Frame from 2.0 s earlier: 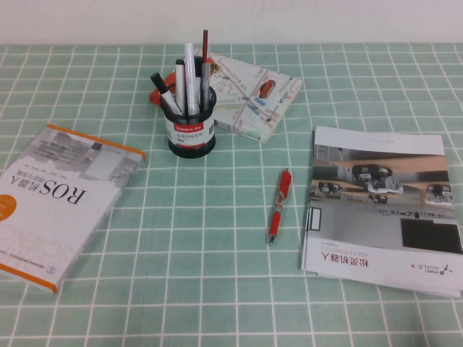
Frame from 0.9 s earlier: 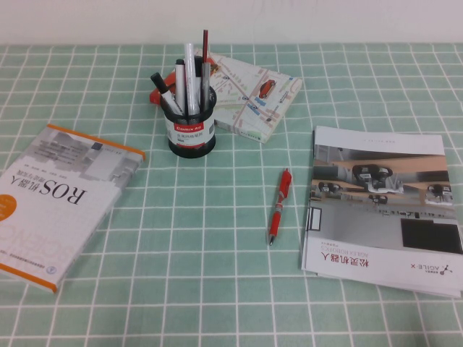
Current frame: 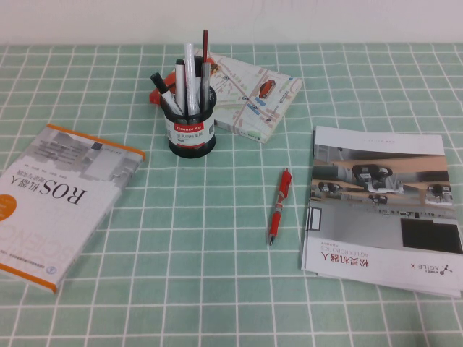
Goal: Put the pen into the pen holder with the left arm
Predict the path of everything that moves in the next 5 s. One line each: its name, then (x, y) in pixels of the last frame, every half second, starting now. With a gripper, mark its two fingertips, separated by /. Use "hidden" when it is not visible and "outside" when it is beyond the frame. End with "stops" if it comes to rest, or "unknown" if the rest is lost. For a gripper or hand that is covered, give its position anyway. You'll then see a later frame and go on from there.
red pen: (279, 207) (279, 207) (279, 207) (279, 207) (279, 207) (279, 208) (273, 209) (244, 166) (187, 80) (176, 52) (187, 66)
robot's left gripper: outside (37, 240)/(37, 240) (176, 216)/(176, 216) (271, 196)/(271, 196) (273, 207)/(293, 215) (269, 214)/(284, 220) (263, 227)/(267, 230) (242, 176)/(246, 179) (203, 79)/(208, 81) (172, 59)/(177, 59) (188, 80)/(193, 81)

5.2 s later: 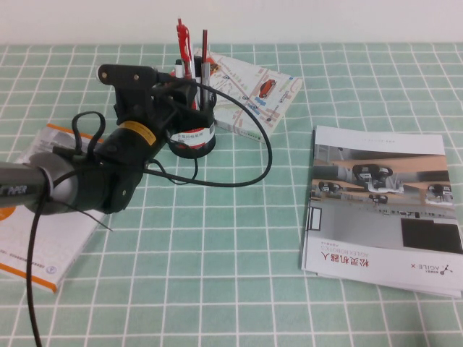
red pen: (189, 73) (190, 76) (198, 100) stops
robot's left gripper: (190, 86)/(194, 86) (189, 86)/(196, 87) (172, 85)/(192, 87) (127, 112)/(127, 112) (95, 159)/(95, 159) outside outside outside stops

